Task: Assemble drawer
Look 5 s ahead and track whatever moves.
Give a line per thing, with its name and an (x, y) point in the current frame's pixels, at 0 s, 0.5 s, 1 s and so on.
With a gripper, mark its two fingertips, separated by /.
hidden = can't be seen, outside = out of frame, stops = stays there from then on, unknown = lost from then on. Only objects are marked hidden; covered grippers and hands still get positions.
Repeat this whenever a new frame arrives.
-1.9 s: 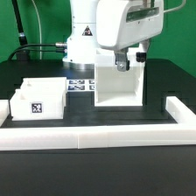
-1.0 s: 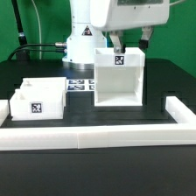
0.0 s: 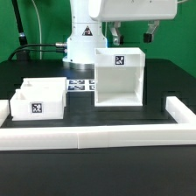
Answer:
white drawer housing: (119, 77) (119, 77) (119, 77) (119, 77) (116, 77) (114, 78) (115, 84) (116, 87) (116, 90) (118, 91) (125, 90)
gripper: (121, 44)/(146, 43) (124, 49)/(151, 46) (121, 54)/(149, 51) (124, 58)/(151, 56) (135, 57)/(139, 57) (136, 57)/(138, 57) (139, 62)/(140, 61) (143, 70)/(145, 70) (144, 69)/(146, 69) (146, 72)/(148, 72) (149, 72)/(151, 72)

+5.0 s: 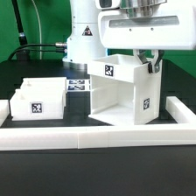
white drawer housing: (125, 90) (141, 87) (145, 87) (150, 92) (154, 95) (156, 96) stops
gripper: (149, 72)/(151, 72) (155, 74)/(156, 74) (159, 73)/(160, 73) (166, 80)/(167, 81) (172, 84)/(173, 85) (170, 83)/(177, 87) (165, 80)/(185, 90) (159, 58)/(182, 62) (150, 59)/(181, 60) (133, 54)/(170, 48) (127, 53)/(163, 47)

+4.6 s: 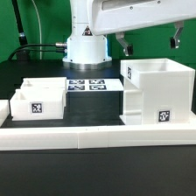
gripper: (133, 54)/(170, 48) (122, 51)/(157, 46) (92, 54)/(125, 49) (88, 57)/(121, 52) (66, 68)/(98, 65) (59, 77)/(90, 74) (53, 83)/(84, 80) (49, 96)/(79, 94) (46, 104)/(75, 103) (47, 105)/(73, 105) (58, 105)/(62, 105)

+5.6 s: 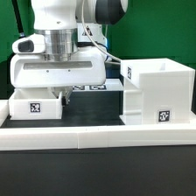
white drawer with knob: (36, 104) (41, 98) (47, 96) (58, 99) (69, 101) (76, 104) (86, 109) (88, 111) (93, 110) (97, 110) (101, 111)
gripper: (59, 105)/(61, 105) (66, 94)/(68, 94) (67, 97)/(69, 96) (66, 98)/(67, 97) (68, 98)/(69, 97) (65, 99)/(66, 98) (75, 105)/(75, 104) (76, 106)/(76, 105) (80, 107)/(80, 106) (81, 107)/(81, 107) (89, 108)/(89, 108)

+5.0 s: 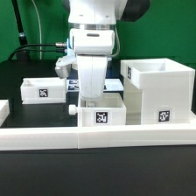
white drawer with knob: (101, 111) (105, 112) (112, 113) (114, 113) stops
gripper: (89, 108)/(89, 108) (95, 109)/(95, 108) (96, 109)/(96, 108) (99, 109)/(99, 109) (99, 110)/(99, 110) stops

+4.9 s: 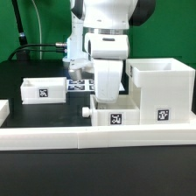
white drawer with knob: (115, 113) (115, 113) (111, 110) (114, 112) (116, 113) (116, 113) (120, 114) stops
gripper: (101, 111)/(100, 110) (101, 110)/(101, 110) (98, 108)/(98, 107) (101, 110)/(101, 109) (103, 110)/(103, 109) (103, 110)/(103, 109) (107, 110)/(107, 109) (108, 109)/(108, 107) (107, 102)/(105, 92) (84, 95)/(83, 85) (73, 103)/(72, 92)

